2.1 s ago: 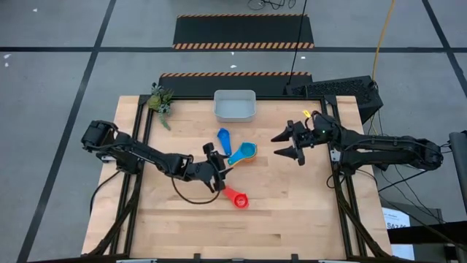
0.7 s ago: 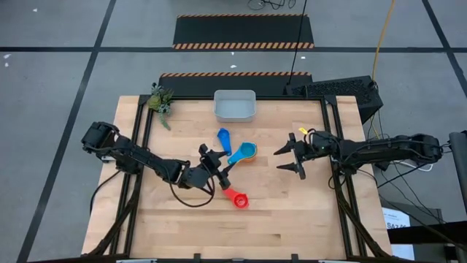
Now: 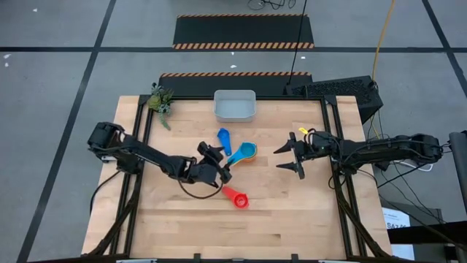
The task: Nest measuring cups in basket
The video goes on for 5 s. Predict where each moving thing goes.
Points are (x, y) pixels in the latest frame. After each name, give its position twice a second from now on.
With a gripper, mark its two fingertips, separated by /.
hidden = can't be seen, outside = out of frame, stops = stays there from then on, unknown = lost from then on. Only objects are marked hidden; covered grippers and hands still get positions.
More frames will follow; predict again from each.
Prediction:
robot's left gripper: (225, 147)/(235, 158) (229, 146)/(237, 157) (231, 152)/(240, 162) (229, 154)/(238, 164) (229, 154)/(238, 164) (240, 158)/(249, 169) (237, 153)/(246, 164) (235, 149)/(243, 160) (237, 147)/(243, 160) (239, 143)/(241, 156) (240, 144)/(241, 157)

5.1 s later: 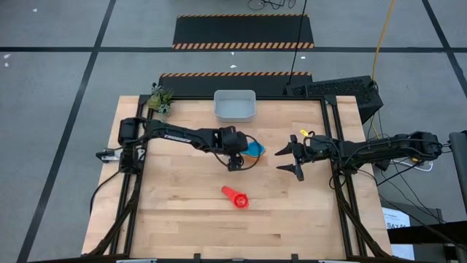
robot's left gripper: (240, 143)/(242, 156) (237, 146)/(239, 154) (238, 149)/(239, 155) (237, 151)/(241, 162) (218, 157)/(224, 170) (219, 179)/(224, 193) (222, 183)/(226, 198) (225, 191)/(228, 206) (227, 196)/(228, 212) (222, 199)/(221, 214) (223, 194)/(220, 209)
robot's right gripper: (276, 167)/(275, 155) (276, 167)/(275, 155) (276, 167)/(274, 155) (276, 167)/(274, 155) (276, 172)/(274, 160) (278, 183)/(276, 170) (278, 174)/(277, 161) (283, 181)/(279, 168) (284, 181)/(281, 168) (277, 181)/(276, 169) (274, 179)/(275, 169)

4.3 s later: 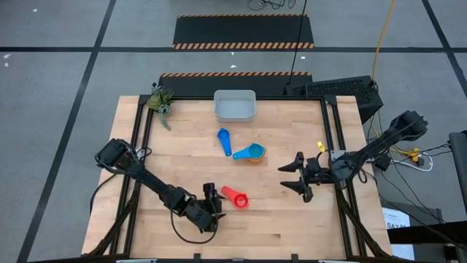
robot's left gripper: (226, 199)/(226, 214) (220, 195)/(218, 210) (217, 191)/(215, 206) (220, 192)/(217, 206) (225, 192)/(220, 206) (226, 187)/(221, 201) (231, 187)/(226, 200) (231, 188)/(226, 201) (228, 194)/(226, 203) (229, 190)/(228, 197) (229, 192)/(229, 200)
robot's right gripper: (280, 182)/(278, 169) (275, 179)/(275, 168) (273, 183)/(274, 172) (273, 185)/(274, 173) (273, 185)/(274, 174) (273, 185)/(274, 174) (273, 184)/(274, 173) (273, 184)/(274, 174) (273, 185)/(274, 174) (265, 189)/(267, 176) (258, 197)/(257, 184)

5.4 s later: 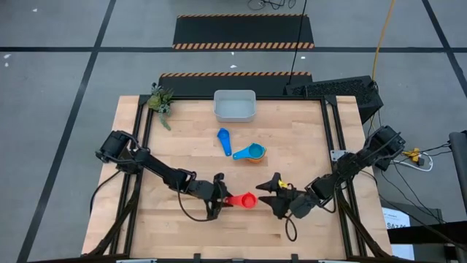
robot's left gripper: (234, 199)/(233, 206) (237, 201)/(235, 208) (238, 199)/(236, 207) (237, 199)/(236, 206) (238, 196)/(236, 203) (237, 198)/(234, 205) (237, 199)/(234, 206) (237, 199)/(235, 206) (237, 199)/(234, 206) (240, 191)/(237, 202) (231, 173)/(229, 188)
robot's right gripper: (258, 197)/(256, 187) (261, 202)/(258, 194) (259, 200)/(257, 197) (259, 199)/(257, 197) (259, 200)/(258, 198) (259, 199)/(258, 197) (260, 200)/(259, 198) (258, 198)/(257, 197) (257, 199)/(257, 199) (258, 197)/(258, 197) (260, 190)/(260, 190)

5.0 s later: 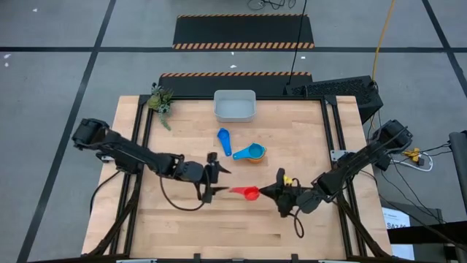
red measuring cup: (247, 192) (252, 182) (251, 169) (251, 152) (254, 141) (252, 135) stops
robot's left gripper: (231, 173)/(229, 188) (213, 158)/(214, 170) (208, 155)/(209, 164) (208, 142)/(212, 150) (209, 127)/(214, 136) (213, 124)/(219, 137) (214, 123)/(220, 137) (226, 122)/(232, 136) (233, 123)/(239, 137) (236, 128)/(239, 139) (235, 128)/(239, 138)
robot's right gripper: (260, 190)/(260, 190) (266, 180)/(266, 180) (264, 168)/(264, 168) (263, 155)/(263, 155) (268, 140)/(268, 140) stops

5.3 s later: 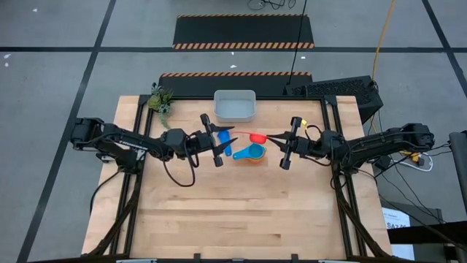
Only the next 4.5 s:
red measuring cup: (253, 137) (253, 137) (253, 138) (251, 145) (248, 157) (249, 159) (250, 146) stops
robot's left gripper: (235, 127)/(238, 137) (236, 132)/(237, 136) (236, 135)/(236, 135) (231, 135)/(232, 135) (231, 152)/(231, 152) (237, 157)/(237, 157) (239, 144)/(239, 145) stops
robot's right gripper: (267, 137)/(267, 137) (267, 137)/(267, 137) (267, 137)/(267, 137) (268, 136)/(270, 129) (278, 141)/(282, 131) (282, 140)/(286, 130) (283, 137)/(289, 128) (284, 135)/(289, 125) stops

